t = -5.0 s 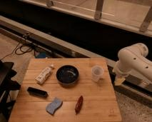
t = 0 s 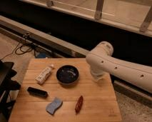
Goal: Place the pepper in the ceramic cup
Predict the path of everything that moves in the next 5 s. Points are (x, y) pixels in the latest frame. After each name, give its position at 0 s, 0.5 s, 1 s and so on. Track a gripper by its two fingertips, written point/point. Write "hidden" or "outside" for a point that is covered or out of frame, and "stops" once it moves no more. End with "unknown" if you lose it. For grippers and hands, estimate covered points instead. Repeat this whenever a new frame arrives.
robot's right gripper: (95, 81)/(94, 77) (96, 88)/(92, 75) (97, 90)/(90, 76) (95, 90)/(88, 77) (93, 87)/(87, 77) (94, 92)/(85, 78) (91, 86)/(78, 74) (87, 83)/(73, 75) (87, 88)/(72, 79) (87, 91)/(72, 82) (86, 97)/(71, 87)

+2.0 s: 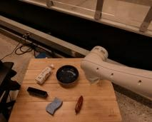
robot's right gripper: (93, 87)/(87, 77) (94, 92)/(85, 78) (91, 86)/(78, 74) (87, 83)/(73, 75) (87, 88)/(72, 79) (87, 91)/(72, 82) (86, 97)/(71, 87) (86, 110)/(71, 100) (84, 107)/(73, 101) (81, 102)/(75, 99) (82, 99)/(73, 94)

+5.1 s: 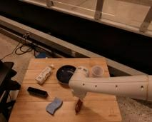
dark red pepper: (79, 105) (79, 105) (79, 105) (78, 104) (77, 100) (76, 90) (76, 82) (82, 77) (88, 72) (93, 67) (96, 66)
robot's right gripper: (83, 100)/(73, 94) (87, 105)/(72, 97) (87, 108)/(72, 100) (82, 105)/(77, 102) (80, 100)/(79, 99) (78, 91)/(77, 91) (76, 82)/(75, 82) (83, 76)/(81, 76) (89, 71)/(87, 70) (93, 67)/(91, 67) (97, 66)/(95, 65)

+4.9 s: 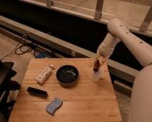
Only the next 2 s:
dark red pepper: (96, 66) (96, 65) (93, 62) (95, 63) (97, 66)
robot's right gripper: (97, 66)/(96, 66) (97, 65)/(95, 64) (93, 63)/(92, 62) (96, 63)/(95, 62) (98, 67)/(97, 66)

